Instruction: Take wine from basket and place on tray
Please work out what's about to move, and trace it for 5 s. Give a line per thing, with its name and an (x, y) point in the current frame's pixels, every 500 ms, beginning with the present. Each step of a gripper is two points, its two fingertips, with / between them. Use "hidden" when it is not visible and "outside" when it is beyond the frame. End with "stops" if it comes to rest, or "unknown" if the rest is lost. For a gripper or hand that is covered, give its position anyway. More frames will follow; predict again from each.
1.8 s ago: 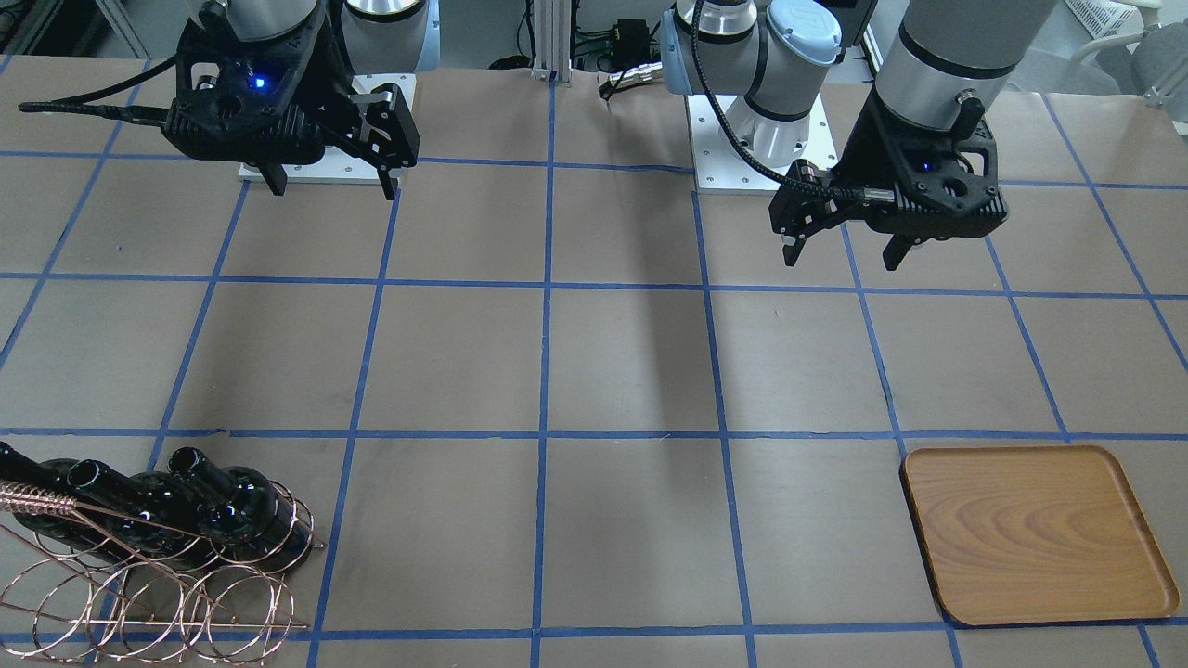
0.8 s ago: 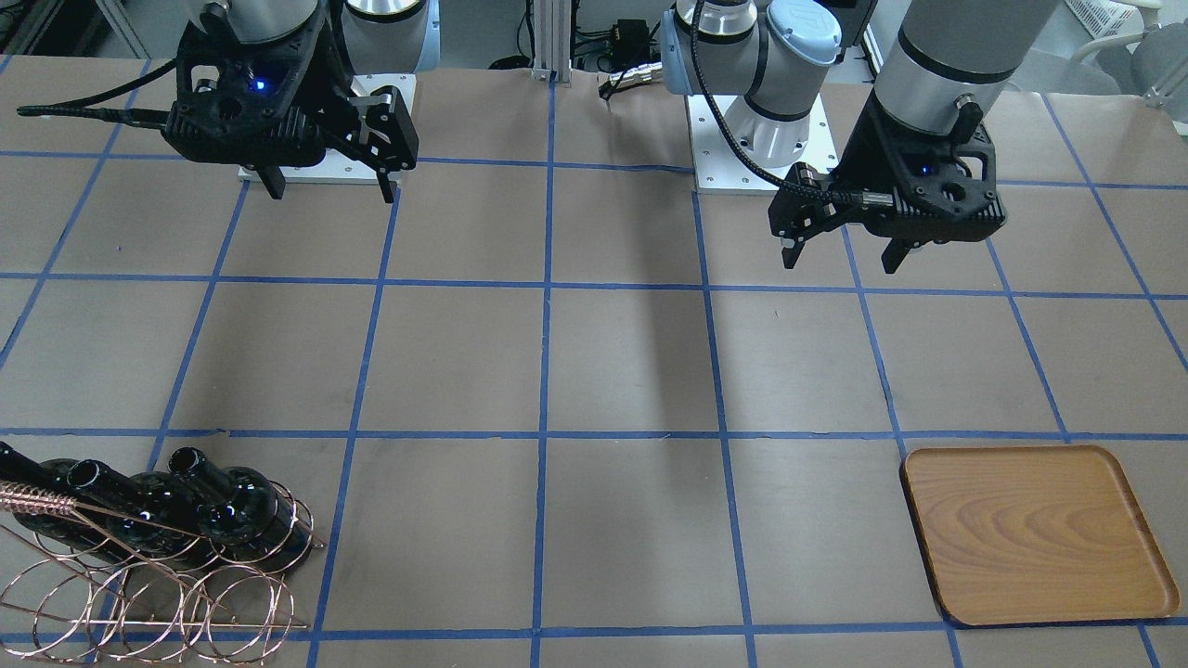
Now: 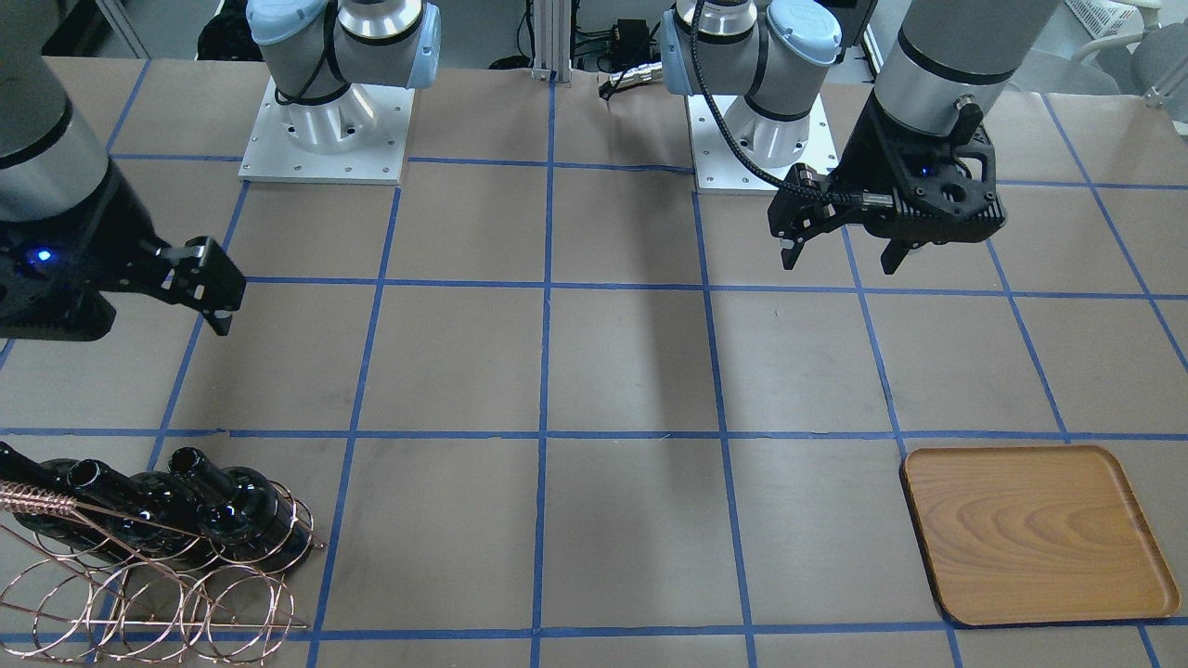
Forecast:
dark wine bottle: (152, 508) (152, 508) (152, 508) (152, 508) (152, 508) (148, 503) (138, 472) (157, 406) (260, 342) (362, 328) (463, 319)
robot's left gripper: (881, 268)/(790, 265) (881, 269)/(789, 266) (881, 270)/(790, 266) (882, 272)/(791, 269) (883, 274)/(791, 271) (884, 274)/(792, 270) (890, 275)/(797, 272) (895, 279)/(802, 277) (925, 285)/(832, 287) (994, 289)/(905, 294) (1036, 291)/(947, 294)
robot's right gripper: (196, 355)/(85, 351) (145, 436)/(38, 433) (144, 470)/(50, 467) (142, 497)/(53, 495) (129, 503)/(74, 501) (110, 496)/(72, 494) (78, 441)/(37, 439) (91, 346)/(48, 343) (227, 297)/(191, 295) (365, 255)/(334, 250) (485, 255)/(458, 248)

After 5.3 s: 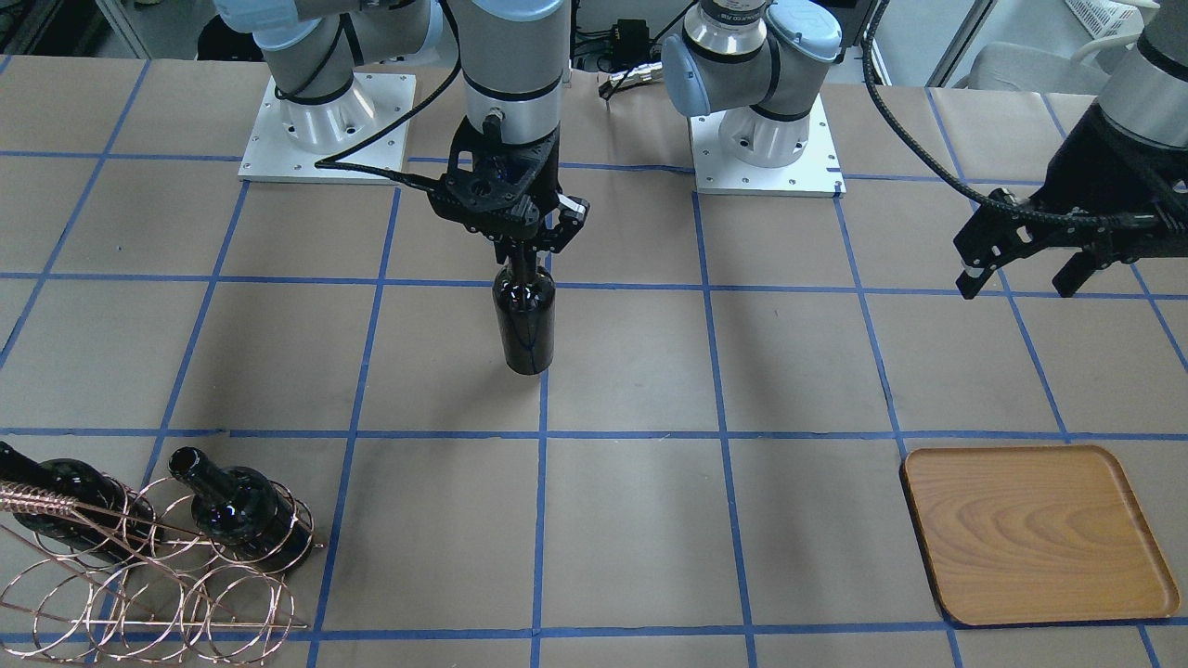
dark wine bottle: (525, 314) (538, 312) (551, 310) (563, 308) (573, 311) (582, 314) stops
robot's left gripper: (1055, 291)/(966, 293) (1066, 291)/(977, 294) (1060, 291)/(970, 293) (1053, 293)/(963, 294) (1051, 295)/(962, 295) (1050, 294)/(961, 295) (1049, 295)/(960, 296) (1047, 291)/(958, 292) (1017, 292)/(928, 289) (882, 298)/(790, 288) (725, 265)/(639, 252)
robot's right gripper: (530, 269)/(503, 262) (564, 278)/(537, 271) (567, 271)/(541, 264) (571, 269)/(545, 262) (598, 279)/(573, 271) (602, 279)/(576, 271) (600, 276)/(572, 268) (617, 268)/(547, 248) (513, 249)/(423, 236) (381, 240)/(278, 239) (379, 227)/(276, 227)

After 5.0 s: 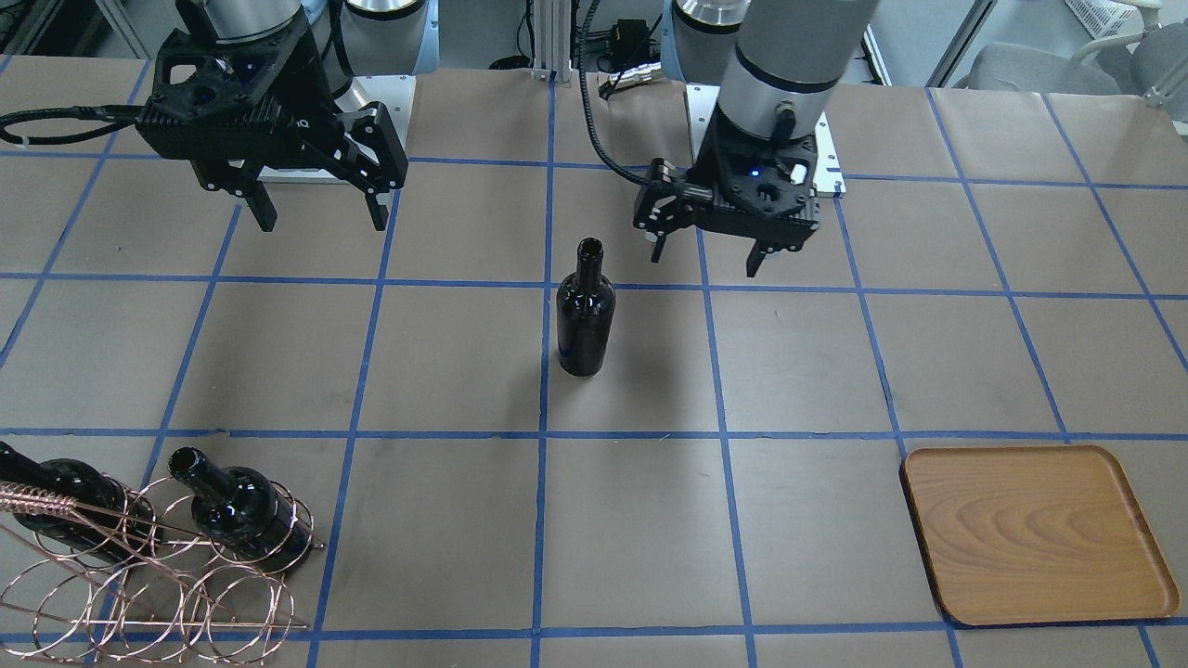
dark wine bottle: (585, 315) (585, 315) (585, 315) (597, 321) (658, 347) (719, 373) (795, 402) (962, 453) (1019, 477) (1075, 501) (1088, 508)
robot's left gripper: (719, 264)/(633, 250) (655, 249)/(577, 231) (634, 267)/(561, 249) (616, 278)/(567, 266) (605, 277)/(579, 271) (664, 297)/(635, 289) (891, 365)/(857, 358) (1086, 422)/(1052, 415) (1163, 456)/(1131, 450) (1168, 474)/(1137, 470) outside/(1134, 457)

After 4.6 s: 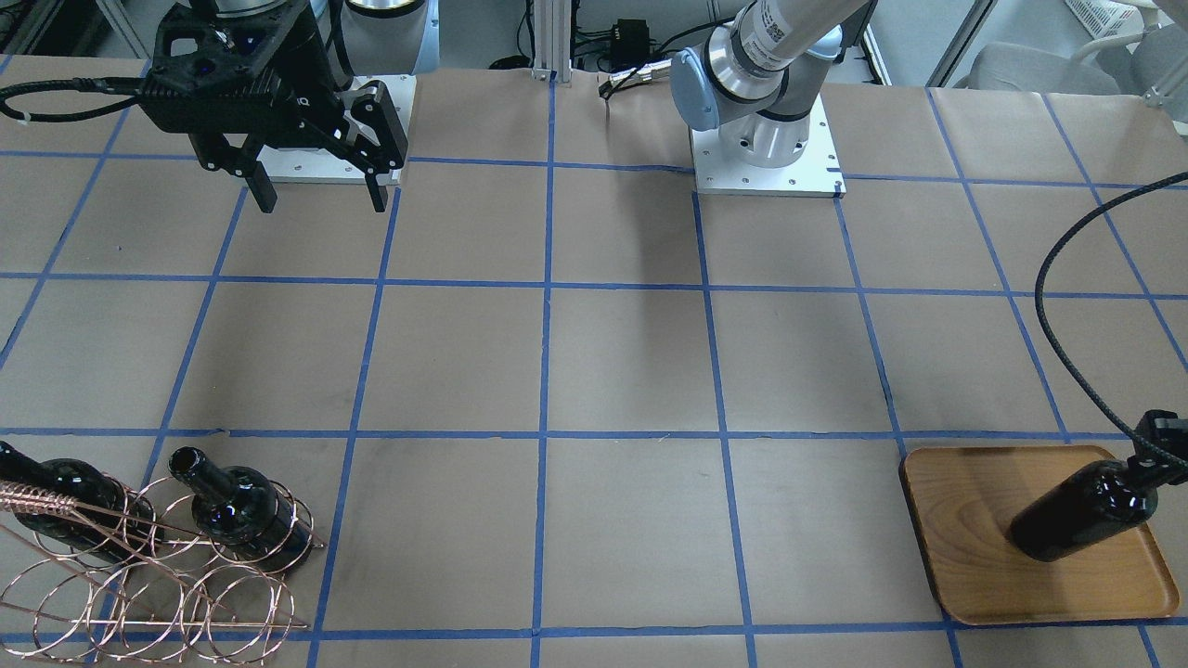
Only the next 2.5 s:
robot's left gripper: (1168, 475)/(1136, 470) outside/(1132, 446) (1166, 390)/(1070, 387) (1000, 333)/(900, 332) (879, 276)/(779, 272) (857, 245)/(760, 239)

